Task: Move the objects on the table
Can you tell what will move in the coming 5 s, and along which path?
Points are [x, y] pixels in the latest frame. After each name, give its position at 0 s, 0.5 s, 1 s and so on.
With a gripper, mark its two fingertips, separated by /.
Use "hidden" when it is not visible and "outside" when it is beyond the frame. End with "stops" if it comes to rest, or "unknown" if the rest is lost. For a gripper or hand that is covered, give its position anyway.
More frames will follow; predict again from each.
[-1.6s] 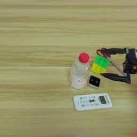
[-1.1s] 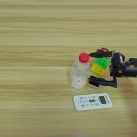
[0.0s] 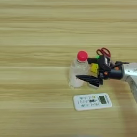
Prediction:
clear water bottle with red cap: [79, 70] [71, 57] [65, 45] [68, 40] [69, 38] stops
black two-finger gripper: [76, 76]/[77, 60] [66, 60]/[71, 48] [60, 47]/[67, 38] [62, 42]/[70, 34] [63, 40]/[72, 31] [61, 42]/[75, 31] [61, 33]/[75, 23] [64, 23]/[78, 11] [78, 37]/[88, 20] [94, 55]/[101, 38] [95, 67]/[101, 50]

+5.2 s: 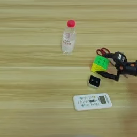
green and yellow puzzle cube: [100, 65] [98, 64] [77, 69] [65, 72] stops
small black and silver camera: [94, 82] [94, 82] [94, 82] [94, 82] [94, 82] [94, 82] [94, 82] [94, 82] [94, 81] [94, 80] [93, 79]
black two-finger gripper: [95, 71]/[101, 55] [93, 69]/[99, 55] [73, 75]/[78, 60] [61, 78]/[65, 63] [61, 78]/[64, 61] [65, 73]/[67, 53] [80, 66]/[83, 45] [89, 82]/[89, 60] [89, 83]/[90, 64] [90, 84]/[91, 68] [91, 85]/[91, 72]

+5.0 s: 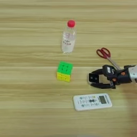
small black and silver camera: [93, 79] [85, 76] [68, 88] [60, 98] [60, 102] stops
black two-finger gripper: [91, 85]/[91, 72] [82, 82]/[82, 69] [66, 95]/[63, 81] [60, 106]/[55, 92] [61, 110]/[54, 95] [59, 107]/[51, 86] [72, 76]/[70, 55] [93, 60]/[99, 44] [99, 59]/[110, 47] [97, 56]/[111, 49] [96, 55]/[108, 51]

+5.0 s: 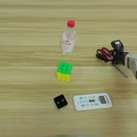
red-handled scissors: [110, 60] [109, 60] [101, 60] [94, 71] [94, 74] [94, 77] stops
white remote control: [92, 102] [92, 102] [92, 102] [92, 102] [92, 102] [92, 102] [92, 102] [92, 102] [92, 102] [92, 102] [92, 96]
black two-finger gripper: [96, 55]/[108, 51] [95, 54]/[105, 51] [88, 57]/[95, 51] [82, 75]/[85, 62] [82, 77]/[84, 62] [83, 76]/[85, 58] [91, 71]/[91, 49] [96, 102]/[89, 77] [96, 115]/[87, 91] [94, 113]/[87, 93] [92, 105]/[87, 88]

